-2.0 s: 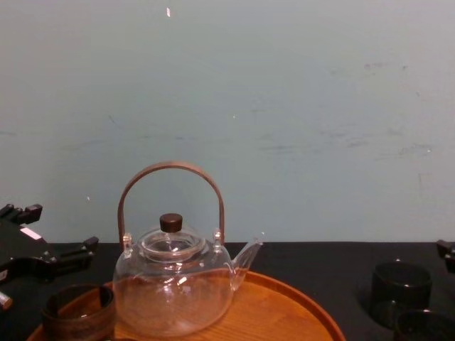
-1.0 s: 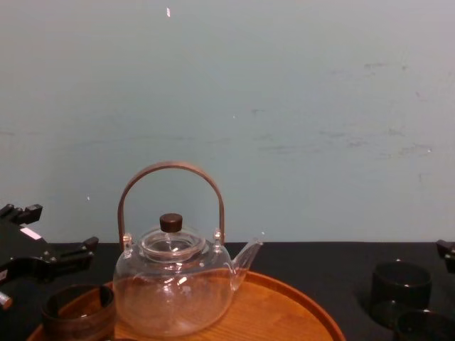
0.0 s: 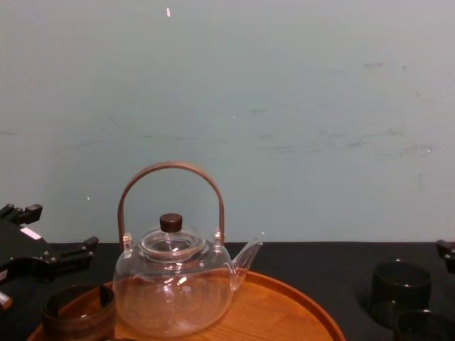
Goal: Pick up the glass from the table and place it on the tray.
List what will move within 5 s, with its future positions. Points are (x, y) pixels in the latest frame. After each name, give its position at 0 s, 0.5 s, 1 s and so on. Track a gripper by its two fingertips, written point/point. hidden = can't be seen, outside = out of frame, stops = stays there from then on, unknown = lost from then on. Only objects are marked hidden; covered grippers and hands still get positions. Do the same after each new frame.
right gripper: (440, 247)/(454, 223) (434, 233)/(454, 210) (432, 240)/(454, 216) (432, 269)/(454, 244) (434, 304)/(454, 277) (433, 329)/(454, 300) (420, 337)/(454, 311) (408, 340)/(454, 320) (404, 340)/(451, 327) (400, 340)/(445, 329) (397, 340)/(438, 326)

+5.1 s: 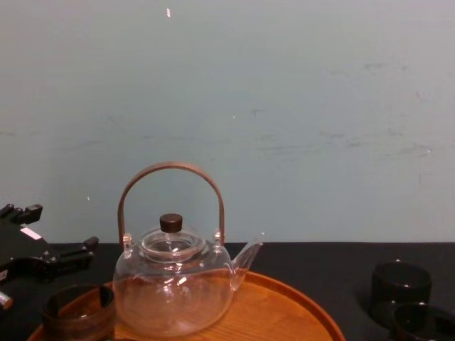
dark smoked glass cup: (424, 329) (424, 328) (424, 318) (371, 287) (310, 285) (259, 306) (234, 320) (226, 329) (227, 334) (226, 338) (225, 340)
right gripper: (397, 340)/(437, 325) (397, 340)/(436, 325) (392, 325)/(435, 301) (336, 292)/(380, 262) (274, 295)/(319, 259) (222, 321)/(268, 280) (196, 337)/(242, 299) (187, 340)/(234, 315) (188, 340)/(235, 330) (185, 340)/(232, 339) (181, 340)/(235, 339)

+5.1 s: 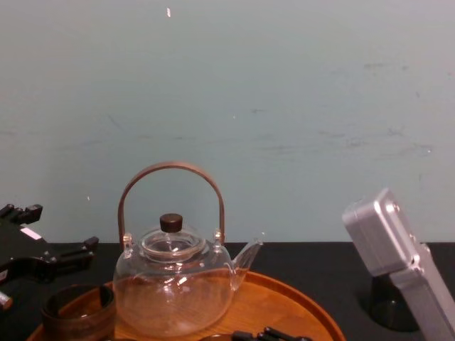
right gripper: (181, 340)/(235, 339) (207, 333)/(258, 310) (234, 325)/(281, 281) (337, 266)/(384, 236) (414, 250)/(449, 226) (437, 254)/(454, 231) outside outside (426, 286)/(454, 266) (405, 292)/(450, 272) (393, 293)/(439, 273)

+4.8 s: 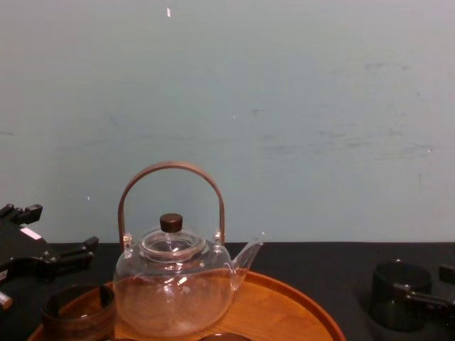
right gripper: (396, 293)/(441, 273) (390, 293)/(435, 273) (399, 282)/(445, 261) (411, 287)/(454, 267) (408, 294)/(452, 273) (393, 295)/(438, 275) (377, 298)/(422, 278) (369, 299)/(410, 278) (364, 299)/(405, 278) (361, 297)/(402, 277) (364, 295)/(402, 274)

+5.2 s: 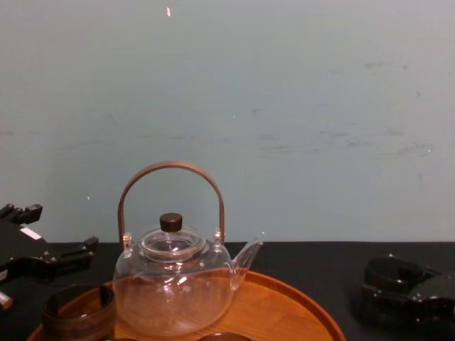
dark smoked glass cup: (392, 291) (363, 261) (322, 256) (294, 268) (274, 285) (271, 302) (270, 305) (269, 309) stops
right gripper: (365, 293)/(402, 274) (337, 266)/(372, 243) (294, 262)/(327, 234) (266, 276)/(298, 246) (247, 296)/(279, 264) (242, 313)/(275, 280) (243, 315)/(277, 281) (244, 317)/(278, 282) (272, 305)/(308, 271) (319, 283)/(357, 251) (365, 260)/(407, 231)

